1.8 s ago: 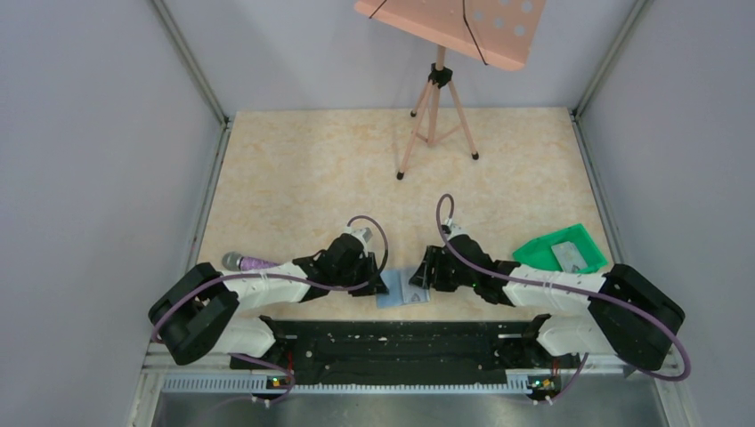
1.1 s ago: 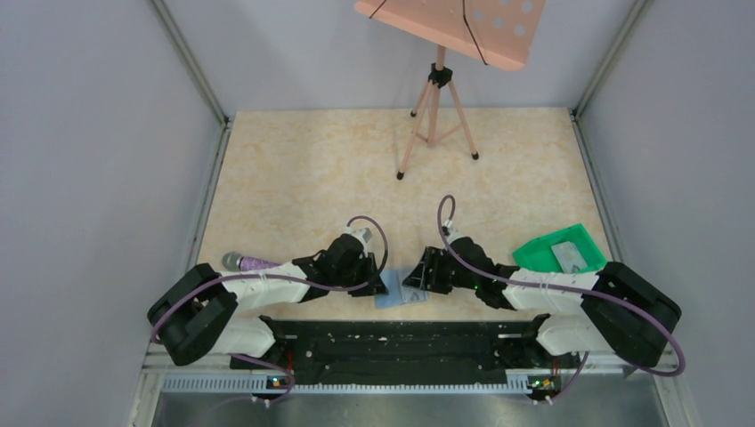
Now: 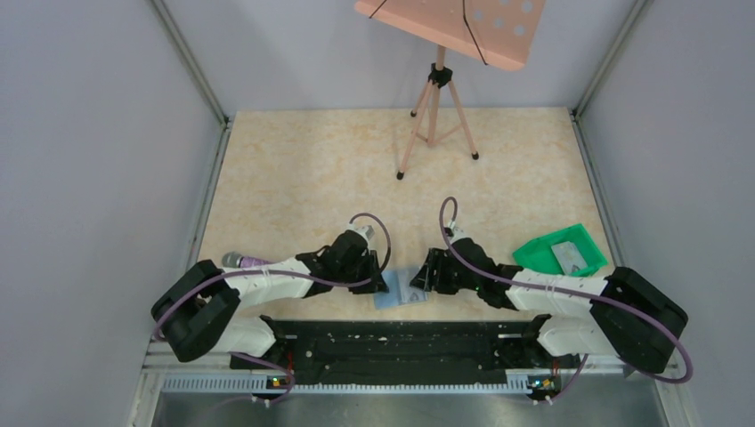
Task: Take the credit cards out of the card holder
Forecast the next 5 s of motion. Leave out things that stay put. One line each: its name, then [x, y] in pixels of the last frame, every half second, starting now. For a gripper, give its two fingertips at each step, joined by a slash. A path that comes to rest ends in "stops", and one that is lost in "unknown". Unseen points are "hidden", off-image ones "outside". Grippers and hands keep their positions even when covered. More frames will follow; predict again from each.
grey credit card: [412, 287] [411, 287] [410, 287] [409, 286] [408, 285] [406, 286] [402, 287] [394, 287] [386, 288] stops
robot's left gripper: [382, 290]/[388, 289] [383, 290]/[388, 289] [383, 290]/[388, 289] [380, 289]/[385, 289] [378, 290]/[384, 290] [370, 283]/[376, 282] [358, 276]/[366, 274] [358, 277]/[366, 276] [372, 278]/[375, 277] [375, 290]/[376, 290] [375, 290]/[376, 290]
robot's right gripper: [411, 283]/[424, 284] [409, 281]/[421, 283] [403, 280]/[415, 281] [405, 279]/[411, 280] [406, 283]/[408, 283] [397, 284]/[403, 284] [387, 288]/[395, 289] [383, 286]/[394, 287] [385, 284]/[395, 284] stops

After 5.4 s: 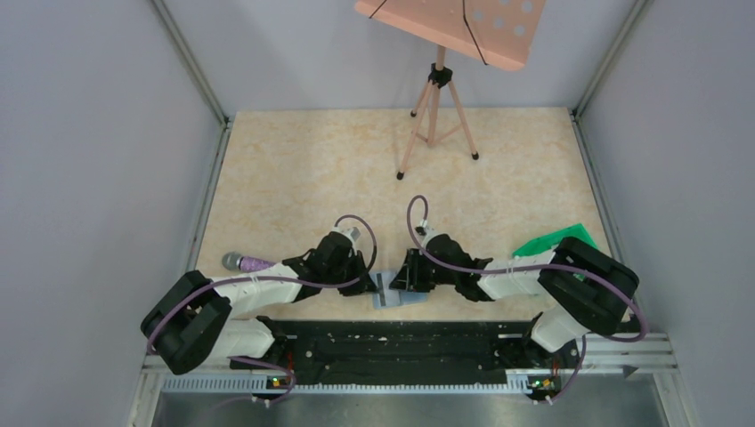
grey credit card: [388, 289] [389, 289] [398, 286] [404, 281] [407, 265] [408, 258] [410, 258] [407, 267] [401, 256] [406, 279] [411, 293]
robot's left gripper: [376, 290]/[377, 290] [376, 290]/[378, 289] [375, 289]/[377, 288] [370, 274]/[381, 273] [389, 256]/[402, 273] [396, 257]/[406, 280] [401, 256]/[407, 269] [399, 259]/[399, 259] [390, 252]/[390, 252] [400, 282]/[400, 282] [404, 293]/[404, 293]
robot's right gripper: [390, 285]/[396, 285] [397, 286]/[397, 286] [404, 284]/[404, 284] [411, 279]/[412, 279] [412, 259]/[412, 259] [415, 256]/[415, 256] [415, 255]/[415, 255] [419, 246]/[424, 248] [427, 248]/[436, 244] [407, 266]/[411, 259] [402, 283]/[402, 278]

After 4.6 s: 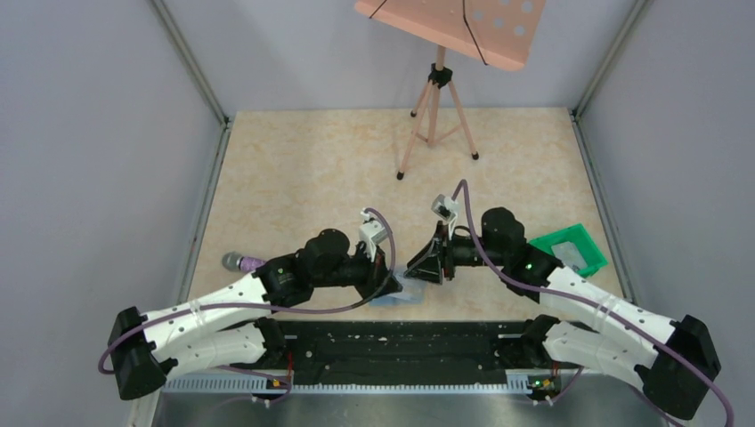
grey credit card: [408, 287] [412, 295] [412, 280] [414, 261] [419, 255] [415, 260] [410, 277] [412, 294] [415, 289] [419, 278] [472, 234]
robot's left gripper: [401, 287]/[401, 287] [405, 295]/[405, 295] [399, 278]/[408, 287] [397, 252]/[409, 261] [410, 252]/[415, 256] [408, 257]/[408, 257] [401, 284]/[401, 284] [405, 296]/[405, 296] [407, 296]/[407, 296] [399, 279]/[412, 292] [373, 248]/[398, 264]
robot's right gripper: [404, 272]/[406, 265] [401, 283]/[402, 281] [404, 263]/[404, 263] [415, 235]/[415, 235] [430, 231]/[430, 231] [428, 233]/[431, 231] [416, 261]/[419, 255] [415, 275]/[416, 272] [417, 278]/[417, 277] [420, 261]/[420, 261] [482, 218]/[483, 218]

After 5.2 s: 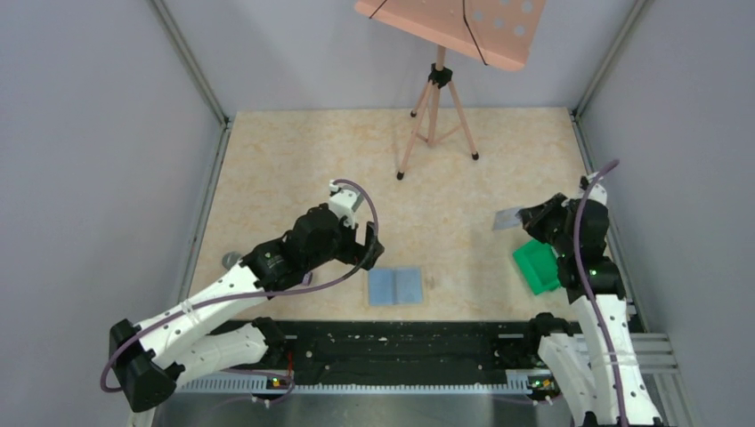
grey credit card: [508, 218] [567, 225] [571, 255] stops
robot's left gripper: [351, 234]/[382, 248] [334, 232]/[367, 245] [332, 234]/[364, 249] [332, 236]/[364, 251] [333, 238]/[365, 253] [334, 232]/[366, 247] [333, 231]/[366, 247] [332, 230]/[365, 245] [331, 230]/[364, 245] [338, 235]/[369, 244] [351, 264]/[376, 264]
robot's right gripper: [522, 210]/[522, 211] [579, 219]/[579, 219] [598, 244]/[598, 244] [591, 248]/[591, 248] [590, 248]/[590, 248] [587, 248]/[587, 248] [586, 248]/[586, 248] [585, 250]/[586, 253] [601, 247]/[604, 251] [574, 217]/[578, 222] [457, 238]/[463, 240]

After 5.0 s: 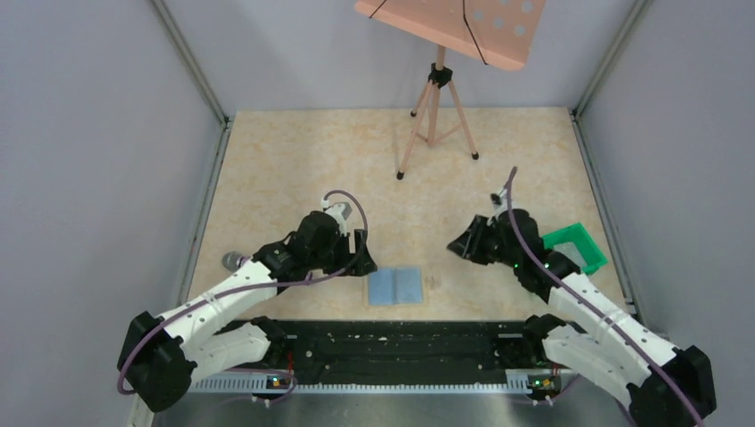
robot's left gripper: [352, 267]/[375, 267] [376, 278]/[380, 278] [374, 289]/[374, 289] [374, 289]/[374, 289] [370, 285]/[370, 285] [364, 284]/[365, 284] [365, 286]/[366, 286] [355, 285]/[369, 284] [361, 288]/[367, 288] stops
robot's right gripper: [449, 245]/[455, 247] [406, 273]/[414, 274] [414, 278]/[425, 281] [413, 282]/[423, 284] [411, 278]/[420, 279] [409, 281]/[418, 283] [408, 281]/[417, 282] [401, 274]/[411, 275] [403, 279]/[414, 280] [400, 279]/[410, 280] [391, 276]/[400, 278]

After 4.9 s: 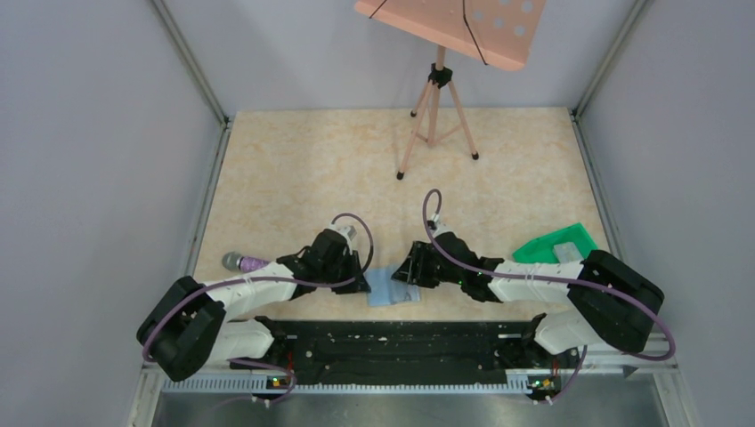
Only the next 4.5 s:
grey credit card: [406, 285] [406, 285] [406, 285] [406, 285] [406, 285] [405, 285] [404, 285] [403, 285] [393, 284] [387, 286]
robot's left gripper: [367, 290]/[370, 289] [358, 282]/[364, 281] [357, 274]/[364, 273] [366, 285]/[371, 284] [364, 292]/[369, 291] [365, 291]/[369, 291] [366, 291]/[370, 290] [366, 291]/[370, 290] [366, 290]/[370, 290] [360, 286]/[365, 285]
robot's right gripper: [392, 277]/[402, 278] [379, 283]/[388, 285] [383, 279]/[394, 279] [402, 276]/[415, 277] [406, 280]/[419, 280] [405, 280]/[414, 281] [401, 281]/[409, 281] [395, 281]/[401, 282] [384, 284]/[393, 284] [379, 283]/[390, 283]

